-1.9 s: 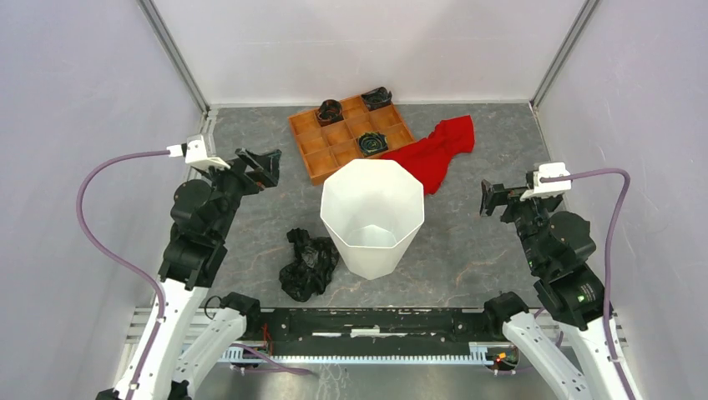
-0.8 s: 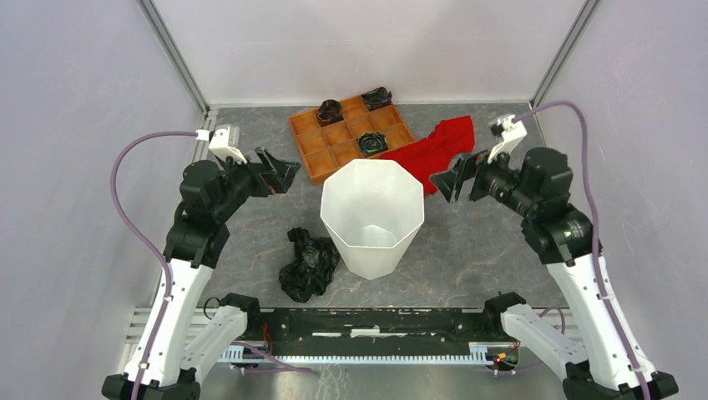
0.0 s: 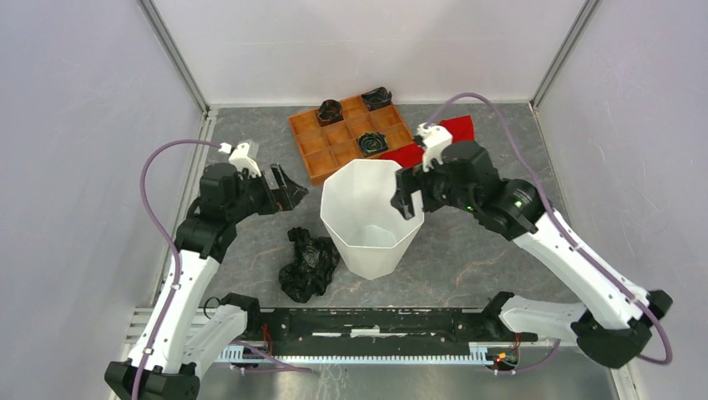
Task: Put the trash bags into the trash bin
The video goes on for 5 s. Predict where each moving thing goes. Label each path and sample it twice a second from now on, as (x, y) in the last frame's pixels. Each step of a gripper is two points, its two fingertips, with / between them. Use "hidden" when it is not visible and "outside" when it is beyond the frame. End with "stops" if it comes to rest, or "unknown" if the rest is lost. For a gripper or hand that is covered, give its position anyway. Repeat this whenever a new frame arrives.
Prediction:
white octagonal trash bin: (372, 215) (370, 214) (389, 195) (453, 172) (469, 171) (481, 172) (488, 171) stops
large black trash bag: (309, 266) (309, 266) (309, 266) (309, 266) (309, 266) (309, 266) (309, 266) (309, 266) (315, 258) (348, 213) (350, 227)
robot's left gripper: (280, 194)/(306, 190) (281, 200)/(306, 196) (284, 202)/(309, 198) (287, 203)/(312, 199) (294, 206)/(318, 203) (295, 204)/(319, 201) (270, 197)/(297, 191) (229, 199)/(257, 188) (240, 203)/(268, 192) (256, 197)/(283, 188) (265, 205)/(291, 196)
robot's right gripper: (392, 201)/(422, 185) (396, 193)/(419, 181) (443, 168)/(443, 168) (511, 162)/(511, 162) (528, 166)/(528, 166) (526, 156)/(569, 156) (389, 153)/(419, 128) (338, 256)/(348, 227) (326, 237)/(326, 237) (348, 176)/(348, 176) (353, 268)/(353, 268)

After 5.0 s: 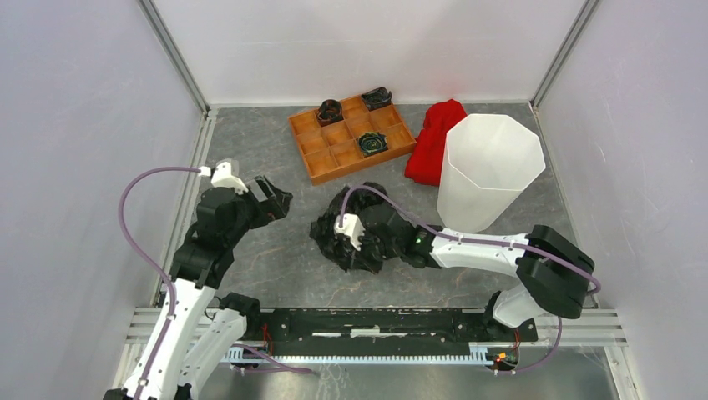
large black trash bag: (350, 227) (352, 228) (355, 232) (354, 235) (351, 234) (353, 237) (351, 242) (348, 244) (348, 245) (346, 243) (345, 239)
robot's left gripper: (263, 204)/(290, 195) (299, 229)/(320, 219) (323, 219)/(346, 217) (332, 222)/(347, 223) (327, 214)/(327, 214) (302, 224)/(302, 224) (290, 230)/(290, 230) (296, 226)/(296, 226) (295, 220)/(295, 220) (296, 218)/(296, 218) (298, 215)/(298, 215)
robot's right gripper: (351, 266)/(351, 266) (366, 266)/(368, 262) (381, 238)/(405, 221) (365, 237)/(391, 225) (373, 229)/(373, 229) (401, 226)/(401, 226) (408, 239)/(413, 235) (368, 219)/(388, 194) (358, 204)/(371, 179) (362, 208)/(367, 193) (365, 199)/(370, 186)

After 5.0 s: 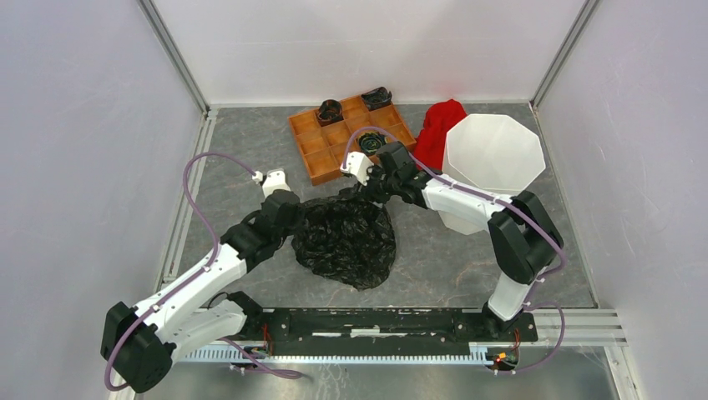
large black trash bag: (345, 239) (344, 238) (357, 226) (365, 225) (369, 224) (364, 226) (350, 171) (349, 62) (333, 147) (320, 185) (312, 163)
robot's left gripper: (298, 215)/(298, 215) (299, 211)/(299, 211) (289, 208)/(315, 203) (305, 252)/(325, 243) (328, 248)/(340, 240) (331, 242)/(332, 242) (308, 204)/(308, 204) (255, 133)/(255, 133) (285, 212)/(285, 212) (260, 174)/(260, 174) (243, 119)/(243, 119)
robot's right gripper: (365, 198)/(370, 185) (356, 200)/(359, 189) (388, 181)/(388, 181) (404, 190)/(404, 190) (404, 192)/(404, 192) (403, 194)/(403, 194) (393, 192)/(393, 192) (428, 119)/(428, 119) (379, 208)/(379, 208) (383, 165)/(383, 165) (373, 119)/(373, 119)

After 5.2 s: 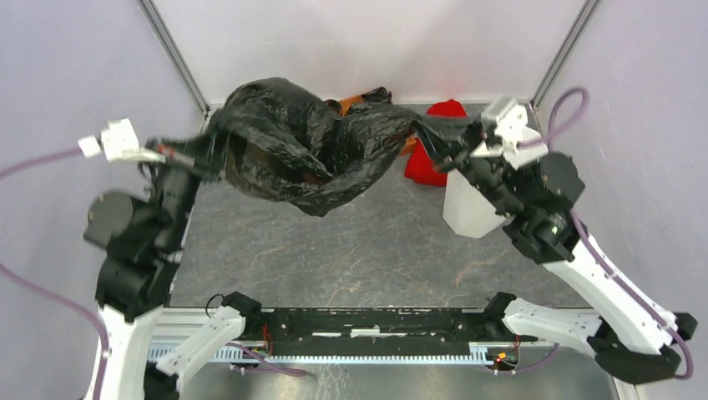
large black trash bag: (310, 146) (321, 164) (323, 184) (359, 192) (358, 196) (327, 190) (304, 195) (295, 204) (302, 203) (322, 173) (366, 84)
robot's left gripper: (231, 120)/(231, 120) (260, 197)/(260, 197) (222, 208)/(252, 198) (295, 176)/(323, 183) (322, 166)/(348, 176) (304, 147)/(304, 147) (286, 145)/(286, 145) (295, 153)/(295, 153) (296, 151)/(296, 151) (289, 136)/(289, 136) (276, 137)/(276, 137)
robot's right gripper: (403, 111)/(403, 111) (384, 159)/(384, 159) (377, 133)/(377, 133) (368, 140)/(368, 140) (364, 147)/(364, 147) (363, 144)/(363, 144) (361, 167)/(388, 145) (343, 212)/(369, 201) (345, 230)/(371, 222) (370, 167)/(370, 167) (394, 130)/(394, 130)

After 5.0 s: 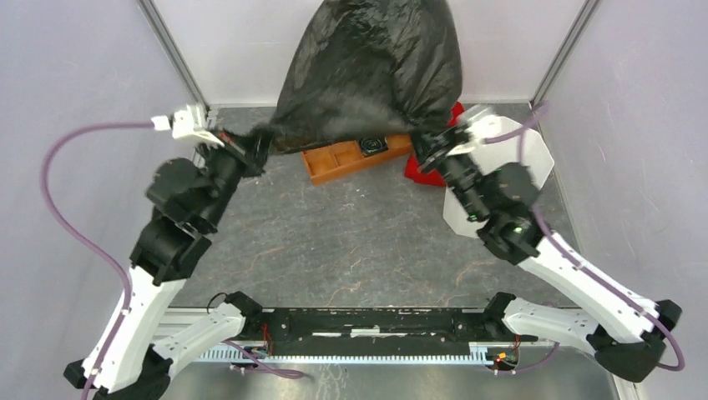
white octagonal trash bin: (496, 173) (496, 173) (496, 173) (496, 173) (496, 173) (496, 173) (496, 173) (496, 173) (491, 175) (441, 182) (391, 184)
large black trash bag: (373, 72) (319, 172) (315, 207) (309, 238) (280, 247) (277, 233) (278, 226) (269, 226) (266, 227) stops
robot's left gripper: (276, 129)/(276, 129) (260, 181)/(260, 181) (281, 223)/(281, 223) (254, 181)/(254, 181) (201, 170)/(201, 170) (204, 170)/(204, 170) (215, 175)/(215, 175) (219, 175)/(219, 175) (223, 176)/(223, 176) (221, 177)/(221, 177) (209, 179)/(209, 179)
robot's right gripper: (399, 121)/(399, 121) (372, 197)/(372, 197) (369, 246)/(369, 246) (354, 201)/(354, 201) (357, 192)/(357, 192) (355, 191)/(363, 181) (368, 191)/(395, 165) (446, 160)/(486, 149) (454, 169)/(456, 168) (402, 195)/(402, 195) (351, 208)/(351, 208)

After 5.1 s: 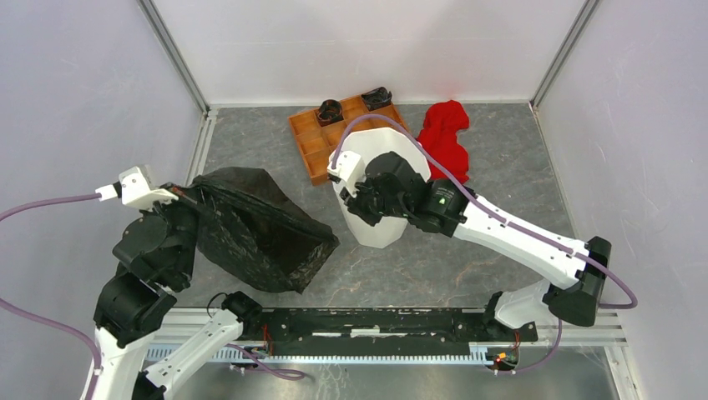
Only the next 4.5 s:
large black trash bag: (261, 229) (250, 226) (221, 218) (187, 212) (237, 171) (322, 116) (384, 109) (399, 128) (392, 133) (382, 131)
robot's left gripper: (207, 179)/(207, 179) (190, 170)/(190, 170) (150, 150)/(150, 150) (110, 140)/(110, 140) (104, 134)/(104, 134) (283, 46)/(283, 46) (380, 88)/(380, 88) (379, 86)/(379, 86) (368, 86)/(368, 86) (373, 88)/(373, 88)
robot's right gripper: (349, 209)/(351, 205) (339, 203)/(359, 174) (292, 219)/(316, 196) (264, 210)/(290, 198) (279, 160)/(279, 160) (381, 86)/(381, 86) (391, 98)/(392, 98) (363, 125)/(382, 106) (335, 121)/(366, 98) (348, 105)/(350, 104)

